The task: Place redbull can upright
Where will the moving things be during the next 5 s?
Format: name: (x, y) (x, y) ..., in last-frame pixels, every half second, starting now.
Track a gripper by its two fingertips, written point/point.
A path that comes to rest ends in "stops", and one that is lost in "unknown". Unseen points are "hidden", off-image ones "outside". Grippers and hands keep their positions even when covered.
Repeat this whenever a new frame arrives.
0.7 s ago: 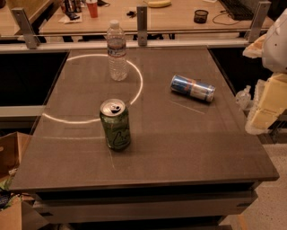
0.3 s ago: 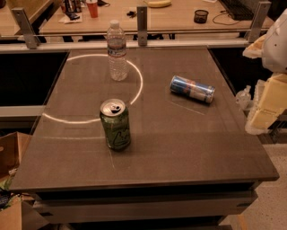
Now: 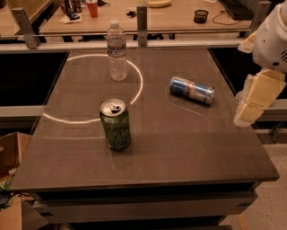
blue and silver Red Bull can: (192, 90) (192, 92) (191, 92) (192, 91) (192, 91) (192, 91) (192, 91) (192, 91) (193, 89) (194, 85) (196, 78)
robot gripper with yellow fingers: (240, 124)/(240, 111) (219, 109)/(221, 98) (207, 98)/(209, 88) (200, 94)/(202, 84) (191, 99)/(196, 87) (183, 105)/(189, 89) (182, 107)/(189, 89) (184, 107)/(191, 89) (188, 102)/(192, 88) (190, 95)/(193, 86) (192, 88)/(195, 77)

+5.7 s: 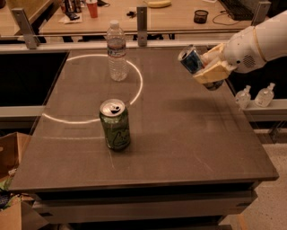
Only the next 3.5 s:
blue and silver Red Bull can: (201, 68) (195, 70) (190, 72) (192, 79) (195, 87) (197, 92) stops
robot gripper with yellow fingers: (196, 78)/(197, 63) (188, 80)/(192, 66) (183, 81)/(188, 68) (184, 88)/(190, 75) (186, 94)/(191, 83) (187, 99)/(192, 88) (187, 100)/(193, 89) (188, 102)/(193, 90)

